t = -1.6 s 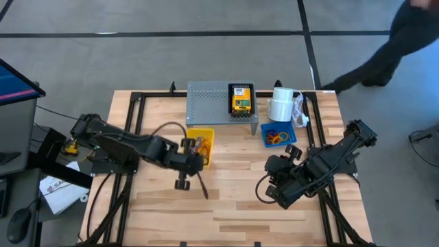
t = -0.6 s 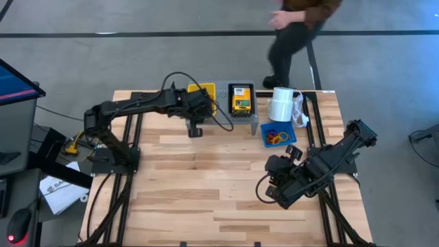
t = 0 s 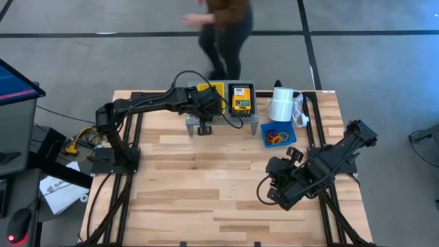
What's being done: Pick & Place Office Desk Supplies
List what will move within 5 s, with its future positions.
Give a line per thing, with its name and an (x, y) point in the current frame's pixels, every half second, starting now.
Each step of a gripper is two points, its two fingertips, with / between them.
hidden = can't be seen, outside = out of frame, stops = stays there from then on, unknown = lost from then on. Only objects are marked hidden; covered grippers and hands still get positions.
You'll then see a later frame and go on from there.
robot's left gripper: (212, 117)/(212, 117) (215, 117)/(215, 117) (216, 118)/(216, 118) (218, 118)/(218, 118) (217, 116)/(217, 117) (215, 111)/(216, 119) (212, 108)/(213, 119) (215, 103)/(217, 115) (203, 101)/(206, 113) (195, 120)/(194, 133) (183, 122)/(182, 132)
robot's right gripper: (270, 175)/(274, 169) (271, 176)/(274, 170) (272, 177)/(275, 171) (273, 180)/(276, 173) (274, 181)/(277, 175) (273, 180)/(276, 174) (270, 167)/(273, 161) (272, 163)/(276, 157) (272, 145)/(279, 138) (265, 140)/(271, 133) (265, 140)/(270, 134)

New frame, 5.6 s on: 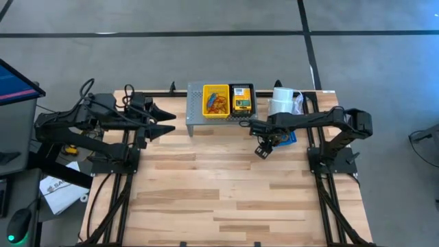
blue basket with tape rolls: (279, 134) (279, 138) (283, 154) (271, 178) (255, 187) (228, 183) (222, 187) (221, 191) stops
robot's left gripper: (176, 117)/(175, 127) (176, 117)/(176, 127) (176, 117)/(176, 127) (178, 117)/(177, 127) (187, 123)/(187, 133) (182, 123)/(182, 133) (175, 122)/(175, 132) (176, 122)/(175, 133) (175, 131)/(173, 142) (183, 166)/(176, 178) (191, 179)/(183, 191)
robot's right gripper: (266, 149)/(270, 144) (266, 151)/(270, 147) (266, 160)/(266, 160) (255, 179)/(255, 179) (240, 190)/(240, 190) (215, 191)/(215, 191) (207, 197)/(207, 197) (209, 205)/(209, 202) (208, 201)/(208, 192) (217, 182)/(219, 174) (252, 165)/(256, 157)

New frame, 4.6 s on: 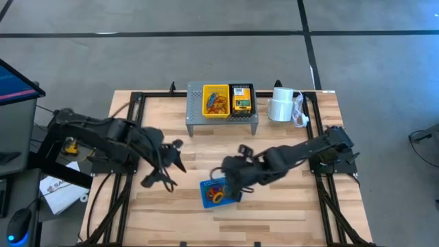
robot's left gripper: (185, 172)/(177, 184) (192, 180)/(184, 191) (202, 180)/(194, 192) (207, 183)/(198, 192) (206, 193)/(196, 199) (208, 193)/(198, 199) (210, 192)/(200, 197) (209, 193)/(201, 197) (205, 193)/(198, 197) (205, 195)/(199, 198) (204, 197)/(201, 198)
robot's right gripper: (223, 178)/(226, 170) (258, 163)/(262, 157) (273, 165)/(272, 162) (281, 172)/(279, 169) stops

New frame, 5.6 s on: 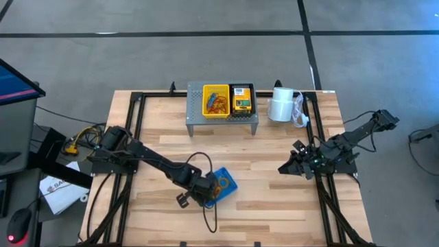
blue basket with tape rolls: (217, 188) (212, 180) (208, 172) (199, 159) (191, 144) (186, 129) (183, 116) (185, 111) (188, 108) (190, 105) (191, 104)
robot's left gripper: (203, 196)/(203, 196) (201, 194)/(201, 194) (198, 186)/(198, 186) (191, 176)/(191, 176) (184, 161)/(184, 161) (182, 146)/(182, 146) (183, 133)/(183, 133) (184, 124)/(184, 124) (188, 123)/(188, 123) (191, 122)/(191, 122) (192, 120)/(192, 121)

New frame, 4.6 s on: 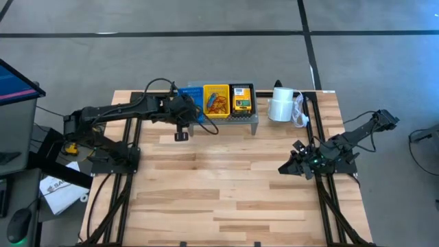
robot's left gripper: (191, 121)/(191, 121) (192, 120)/(192, 121) (192, 121)/(192, 121) (192, 121)/(192, 121) (193, 121)/(193, 121) (194, 118)/(194, 123) (194, 115)/(194, 124) (194, 112)/(195, 122) (195, 108)/(196, 118) (182, 104)/(183, 112) (172, 106)/(172, 107)

